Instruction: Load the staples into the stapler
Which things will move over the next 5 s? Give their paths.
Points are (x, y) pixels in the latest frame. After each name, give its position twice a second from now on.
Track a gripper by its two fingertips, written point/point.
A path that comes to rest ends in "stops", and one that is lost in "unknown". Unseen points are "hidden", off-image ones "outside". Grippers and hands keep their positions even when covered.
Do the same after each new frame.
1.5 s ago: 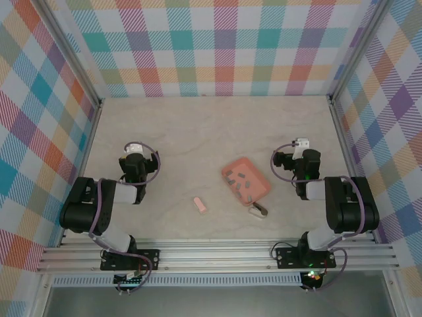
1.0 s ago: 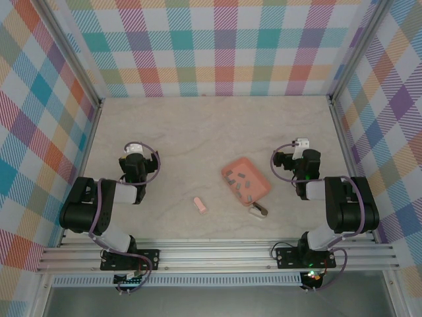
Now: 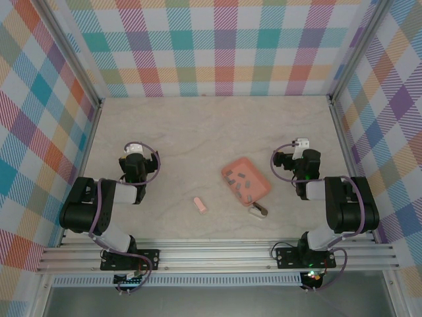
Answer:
pink stapler: (200, 205) (200, 205) (200, 205) hidden (200, 205) (200, 205) (200, 205) (201, 203) hidden (212, 182) (211, 188)
robot's left gripper: (129, 157)/(151, 153) (129, 156)/(151, 152) (130, 143)/(152, 138) (133, 166)/(153, 160) (133, 170)/(153, 163) (133, 170)/(153, 163) (134, 168)/(154, 162) (140, 161)/(159, 157) (160, 161)/(176, 163) (189, 170)/(196, 187) (193, 181)/(193, 199)
robot's right gripper: (278, 150)/(299, 150) (278, 146)/(300, 145) (245, 151)/(266, 145) (203, 201)/(219, 192) (193, 207)/(205, 199) (194, 205)/(203, 200) (194, 202)/(198, 199) (194, 197)/(198, 194) (201, 199)/(203, 196) (213, 185)/(213, 181) (213, 189)/(213, 187)

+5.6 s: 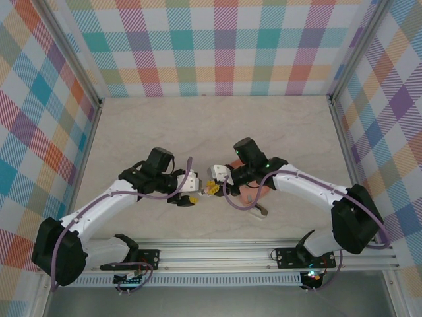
pink stapler: (207, 191) (206, 191) (204, 191) (204, 190) (204, 189) (204, 189) (206, 187) (209, 184) (211, 181) (213, 176) (205, 174)
robot's left gripper: (198, 184)/(197, 200) (201, 187)/(200, 198) (200, 190)/(200, 196) (199, 188)/(198, 193) (198, 188)/(198, 193) (197, 186)/(197, 191) (198, 186)/(198, 191) (199, 184)/(199, 189) (199, 182)/(199, 187) (198, 174)/(200, 188) (201, 173)/(203, 187)
robot's right gripper: (209, 192)/(208, 189) (206, 191)/(205, 188) (206, 192)/(205, 188) (203, 190)/(208, 177) (201, 189)/(209, 179) (208, 184)/(216, 176) (219, 184)/(226, 181) (218, 182)/(222, 180) (221, 179)/(222, 179) (227, 172)/(229, 171) (212, 172)/(214, 171)

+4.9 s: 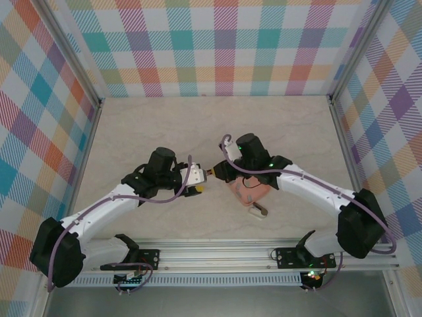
robot's left gripper: (201, 173)/(203, 187) (200, 171)/(202, 184) (200, 174)/(202, 182) (199, 172)/(201, 178) (192, 165)/(197, 167) (187, 170)/(192, 171) (196, 167)/(202, 167) (199, 168)/(208, 168) (195, 163)/(207, 163) (191, 157)/(205, 157) (188, 157)/(202, 157)
robot's right gripper: (214, 170)/(216, 169) (209, 174)/(211, 173) (206, 174)/(208, 173) (207, 171)/(216, 168) (222, 161)/(233, 162) (224, 166)/(235, 167) (225, 167)/(236, 168) (226, 166)/(237, 168) (234, 170)/(246, 172) (253, 207)/(270, 208) (250, 214)/(270, 210)

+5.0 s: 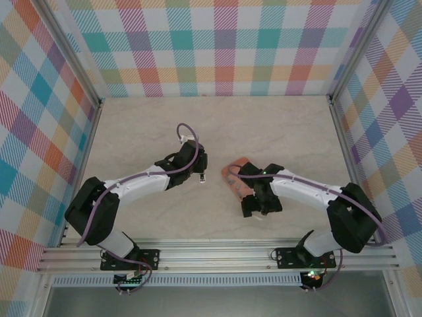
brown and white stapler: (258, 211) (258, 212) (257, 213) hidden (229, 176) (228, 173) (228, 166) (221, 165) (220, 165) (221, 168) (223, 176)
robot's left gripper: (188, 157)/(202, 158) (186, 155)/(200, 155) (186, 155)/(199, 156) (188, 155)/(202, 156) (207, 152)/(220, 154) (216, 165)/(226, 168) (210, 166)/(219, 174) (216, 164)/(224, 171) (221, 166)/(223, 168) (219, 170)/(221, 173) (224, 177)/(224, 181)
robot's right gripper: (250, 214)/(270, 211) (248, 213)/(264, 209) (247, 212)/(256, 209) (246, 207)/(254, 205) (234, 186)/(238, 180) (223, 178)/(227, 171) (226, 167)/(231, 163) (221, 162)/(225, 161) (219, 161)/(225, 160) (233, 165)/(241, 155) (234, 187)/(235, 171)

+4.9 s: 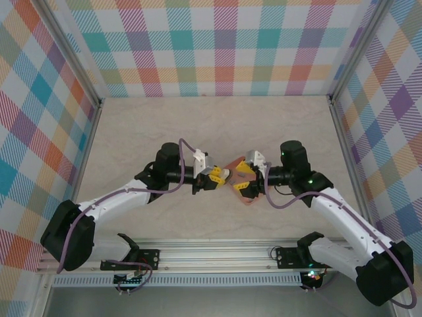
brown and white stapler: (223, 175) (223, 179) (223, 179) (224, 180) (224, 182) (225, 183) stops
robot's right gripper: (234, 187)/(236, 171) (230, 185)/(230, 174) (229, 185)/(229, 175) (230, 182)/(229, 178) (229, 184)/(229, 181) (234, 186)/(234, 182) (239, 189)/(242, 179) (233, 185)/(236, 171) (229, 184)/(233, 174) (232, 189)/(237, 180) (223, 195)/(226, 180)

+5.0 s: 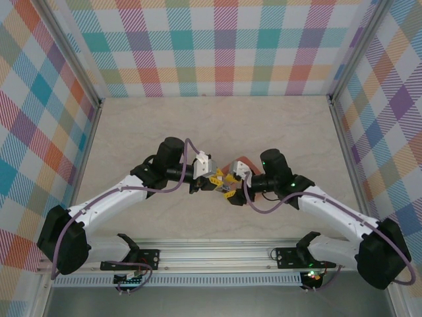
brown and white stapler: (222, 186) (222, 183) (215, 177) (197, 177) (190, 173) stops
robot's left gripper: (223, 178)/(223, 183) (224, 178)/(224, 182) (186, 144)/(204, 155) (139, 159)/(163, 151) (128, 169)/(151, 158) (128, 170)/(151, 158) (129, 170)/(153, 159) (147, 163)/(171, 159) (162, 161)/(184, 163) (164, 164)/(186, 165) (165, 164)/(187, 166)
robot's right gripper: (224, 195)/(226, 180) (217, 189)/(218, 181) (210, 183)/(212, 179) (189, 171)/(194, 171) (182, 168)/(187, 168) (185, 169)/(191, 169) (182, 170)/(192, 170) (197, 164)/(207, 164) (241, 171)/(249, 172) (246, 180)/(251, 180) (245, 181)/(251, 181)

